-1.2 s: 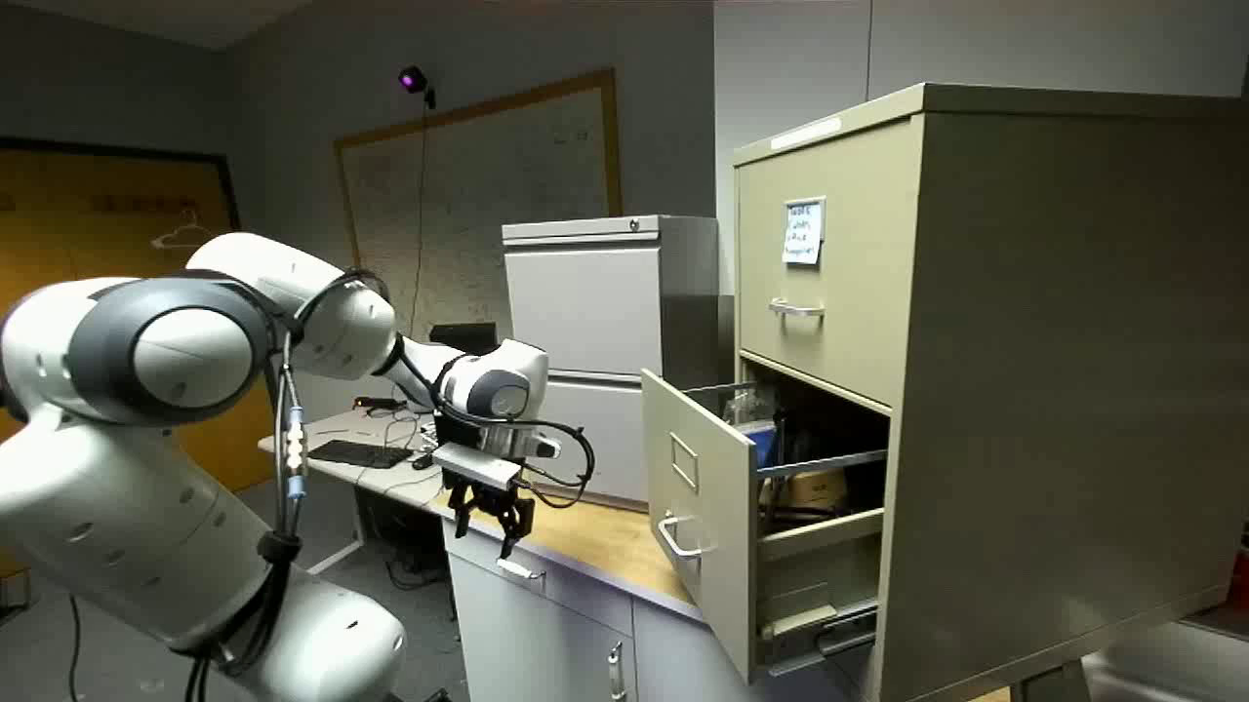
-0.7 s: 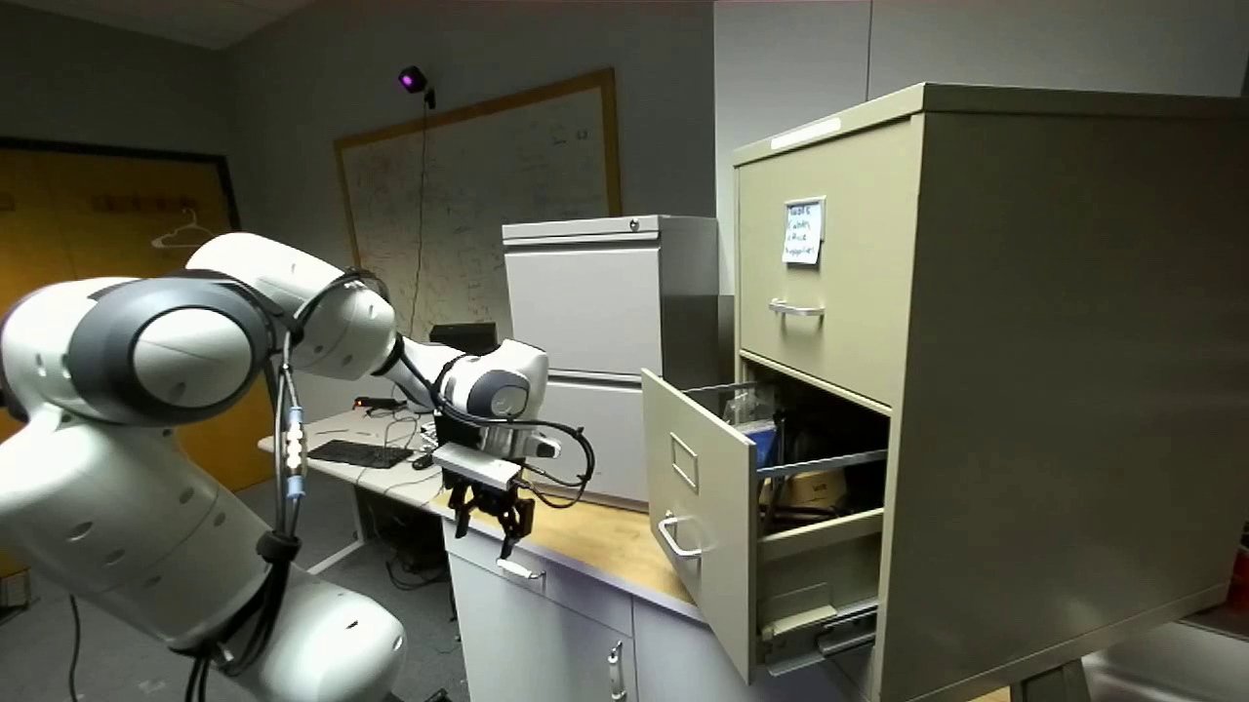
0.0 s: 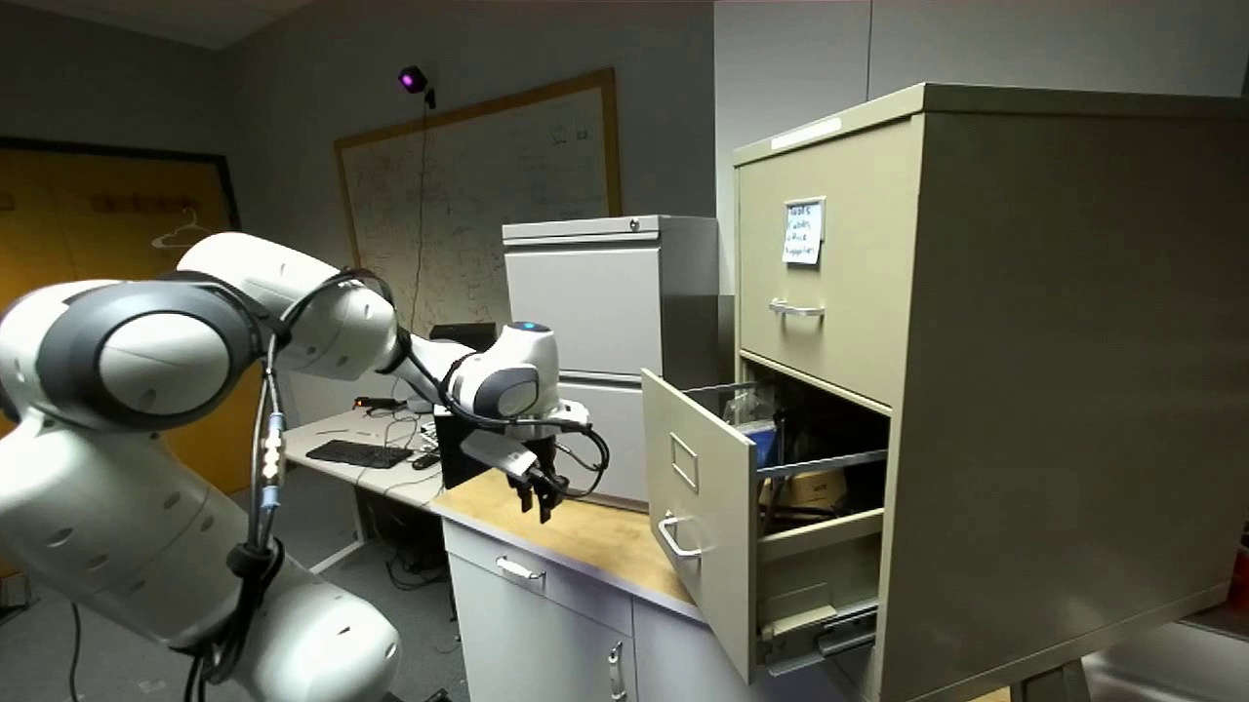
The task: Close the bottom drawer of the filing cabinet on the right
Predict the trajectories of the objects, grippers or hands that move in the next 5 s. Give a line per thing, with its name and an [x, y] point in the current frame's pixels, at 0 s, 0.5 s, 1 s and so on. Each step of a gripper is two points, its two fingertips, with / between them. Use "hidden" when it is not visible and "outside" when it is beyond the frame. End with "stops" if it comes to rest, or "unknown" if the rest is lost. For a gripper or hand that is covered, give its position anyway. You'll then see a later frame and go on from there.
beige filing cabinet drawer: [751, 519] [751, 519] [751, 519] [756, 517] [767, 512] [775, 507] [783, 503] stops
gripper: [545, 522]/[527, 512] [601, 509]/[601, 509] [656, 508]/[656, 507] [660, 504]/[660, 504] [677, 496]/[677, 495] [697, 486]/[697, 486] [711, 481]/[711, 480] [709, 478]/[709, 478] [678, 428]/[678, 427] [688, 422]/[688, 421] [721, 430]/[721, 430]

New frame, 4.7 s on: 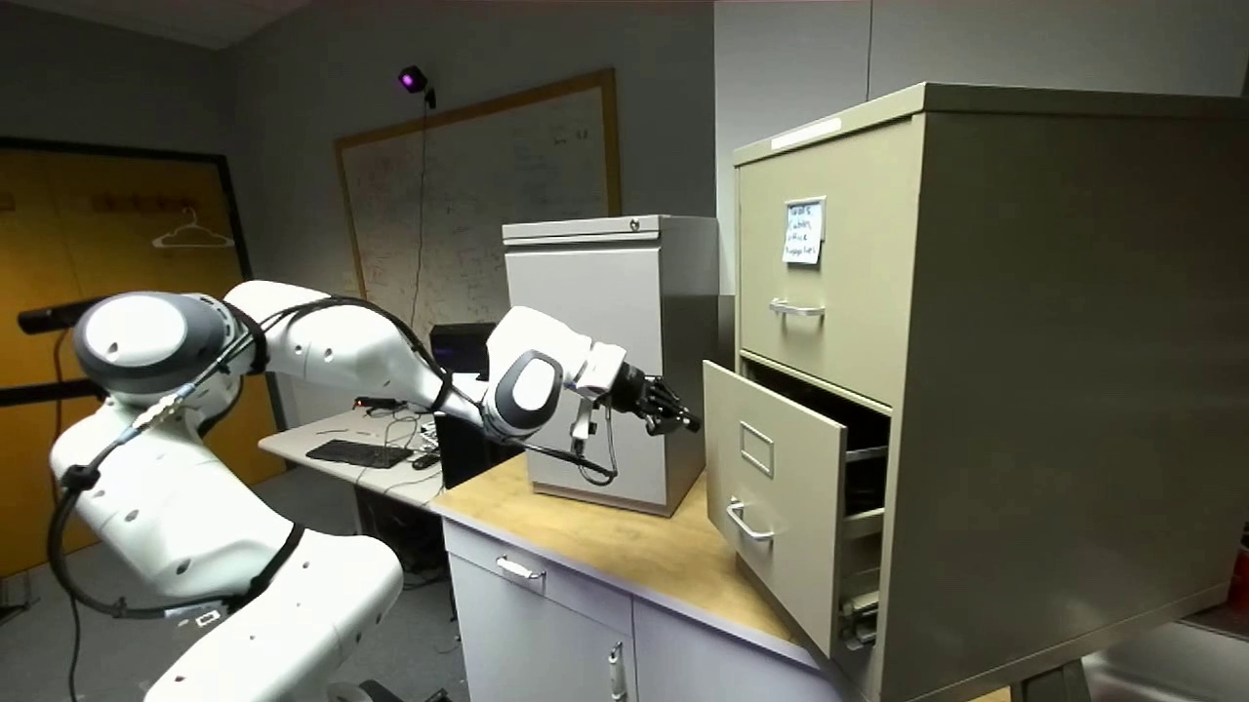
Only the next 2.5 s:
gripper: [700, 427]/[700, 427] [724, 431]/[724, 431] [731, 430]/[731, 430] stops

